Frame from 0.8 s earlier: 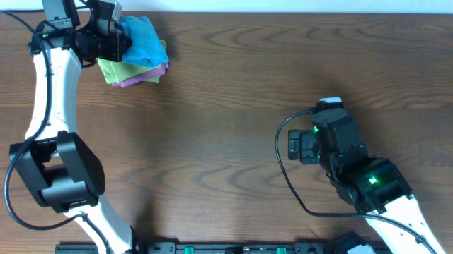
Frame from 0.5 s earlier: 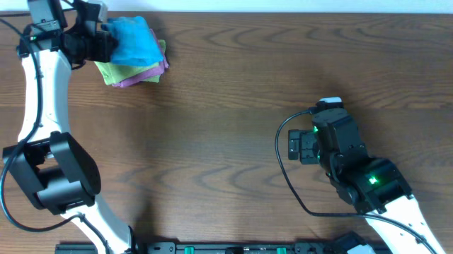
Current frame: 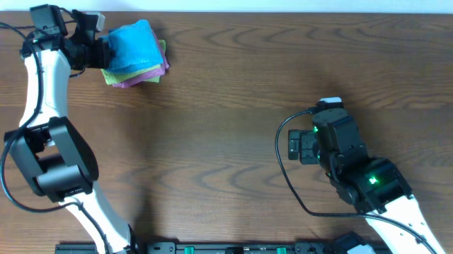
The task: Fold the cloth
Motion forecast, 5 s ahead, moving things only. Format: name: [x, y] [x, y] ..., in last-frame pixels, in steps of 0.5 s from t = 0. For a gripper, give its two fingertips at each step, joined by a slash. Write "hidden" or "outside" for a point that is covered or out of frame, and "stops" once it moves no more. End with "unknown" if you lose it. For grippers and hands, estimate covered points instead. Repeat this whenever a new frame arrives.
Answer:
robot's left gripper: [113, 53]/[114, 53] [99, 49]/[127, 51] [90, 33]/[120, 35] [82, 27]/[117, 31] [89, 44]/[120, 37] [81, 79]/[115, 65] [38, 39]/[80, 27] outside/[51, 22] [19, 122]/[80, 112] [58, 155]/[107, 146] [79, 159]/[121, 150]

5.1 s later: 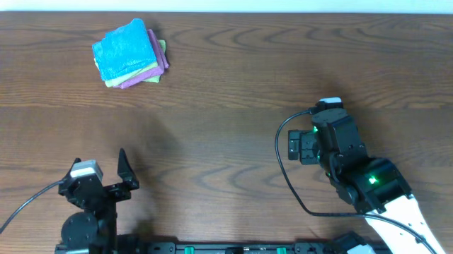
robot's left gripper: [82, 157]/[123, 149] [93, 158]/[130, 150] stops
robot's right gripper: [291, 134]/[331, 132] [291, 134]/[331, 132] [291, 134]/[331, 132] [291, 134]/[331, 132] [291, 134]/[331, 132] [302, 132]/[344, 130] [374, 139]/[425, 153] [346, 151]/[390, 159] [330, 153]/[368, 159] [326, 156]/[363, 162] [327, 155]/[364, 161]

